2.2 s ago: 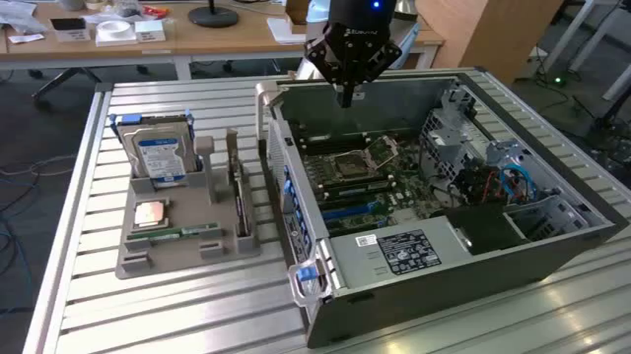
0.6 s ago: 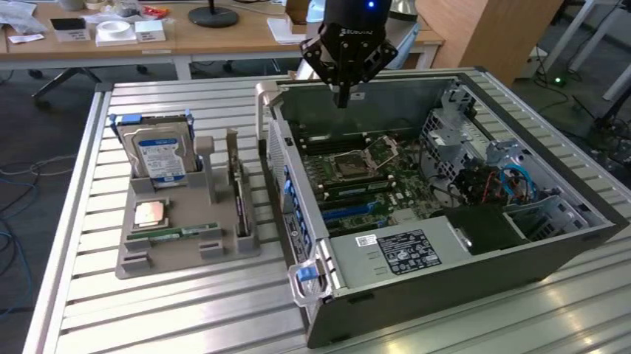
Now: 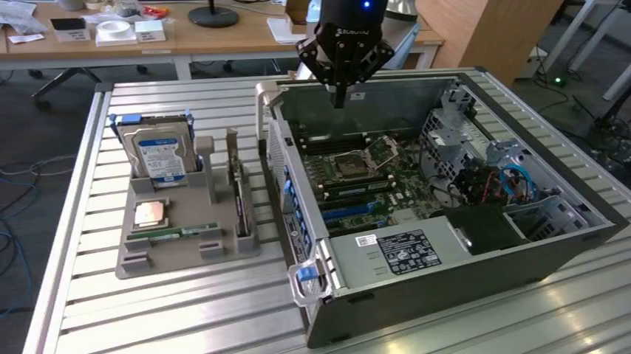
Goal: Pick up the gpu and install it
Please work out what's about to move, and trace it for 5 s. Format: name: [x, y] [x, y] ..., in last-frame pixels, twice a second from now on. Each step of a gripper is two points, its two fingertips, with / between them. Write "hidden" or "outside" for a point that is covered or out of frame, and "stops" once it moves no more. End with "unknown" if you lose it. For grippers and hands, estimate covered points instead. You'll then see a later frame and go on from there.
gripper: [336, 102]/[335, 102] [332, 102]/[332, 102] [329, 102]/[329, 102] [325, 103]/[325, 103] [321, 103]/[321, 103] [318, 103]/[317, 103] [314, 103]/[313, 103] [309, 104]/[309, 104] [304, 104]/[303, 104] [298, 105]/[298, 105] [293, 105]/[292, 105]

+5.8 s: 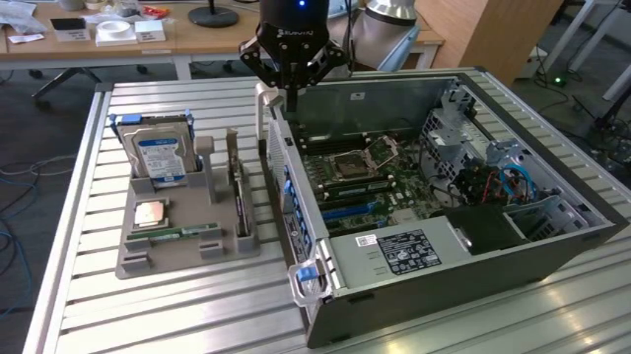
gripper: [289, 106]/[289, 106] [289, 106]/[288, 106] [287, 106]/[287, 106] [283, 106]/[282, 106] [278, 107]/[277, 107] [273, 107]/[273, 107] [268, 107]/[268, 107] [265, 108]/[264, 108] [261, 108]/[260, 108] [257, 108]/[256, 108] [253, 109]/[252, 109]

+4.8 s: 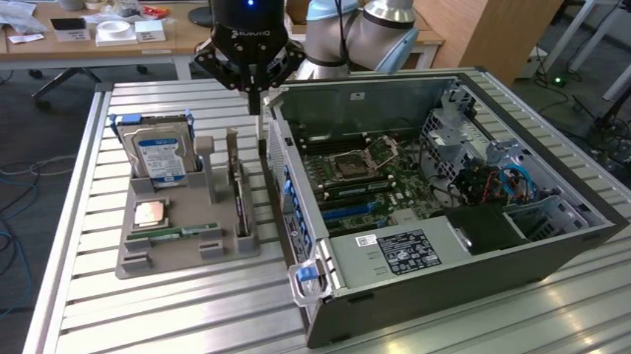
gripper: [254, 109]/[253, 109] [251, 109]/[250, 109] [246, 109]/[246, 109] [243, 110]/[243, 110] [240, 110]/[240, 110] stops

